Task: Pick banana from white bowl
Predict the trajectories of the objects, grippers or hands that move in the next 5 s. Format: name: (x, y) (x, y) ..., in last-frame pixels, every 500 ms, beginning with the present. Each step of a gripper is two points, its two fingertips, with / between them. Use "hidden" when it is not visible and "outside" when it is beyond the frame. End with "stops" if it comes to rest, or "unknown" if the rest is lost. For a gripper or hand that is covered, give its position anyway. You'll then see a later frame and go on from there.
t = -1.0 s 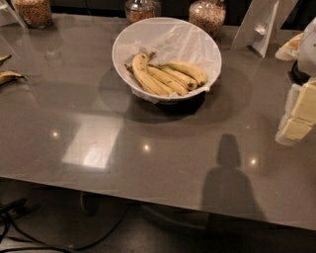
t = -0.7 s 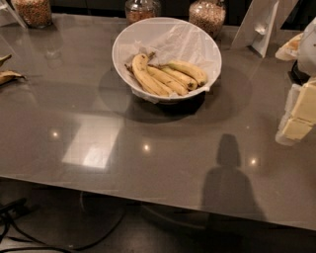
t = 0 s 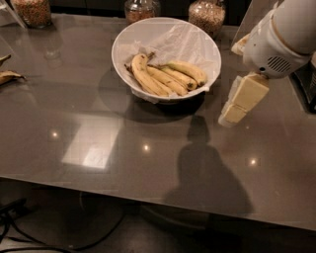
robot gripper: (225, 123)/(234, 50) (192, 110)/(209, 46) (175, 101)/(197, 43) (170, 96)/(194, 42) (155, 85)/(183, 40) (142, 73)/(171, 39) (137, 65)/(163, 42) (134, 65)/(157, 48) (125, 69)/(153, 50) (125, 71)/(153, 53) (129, 73)/(154, 57)

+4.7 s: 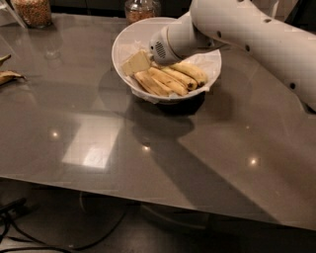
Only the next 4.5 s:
yellow banana: (147, 76) (147, 76) (148, 76) (148, 74) (149, 74) (149, 70) (152, 63) (157, 55) (164, 51) (174, 50)
robot gripper: (125, 72)/(154, 53) (131, 74)/(154, 59) (133, 76)/(153, 63) (134, 79)/(151, 67) (134, 80)/(151, 69) (135, 76)/(151, 65) (136, 69)/(154, 59) (142, 61)/(160, 52) (153, 58)/(168, 50) (164, 59)/(179, 51)

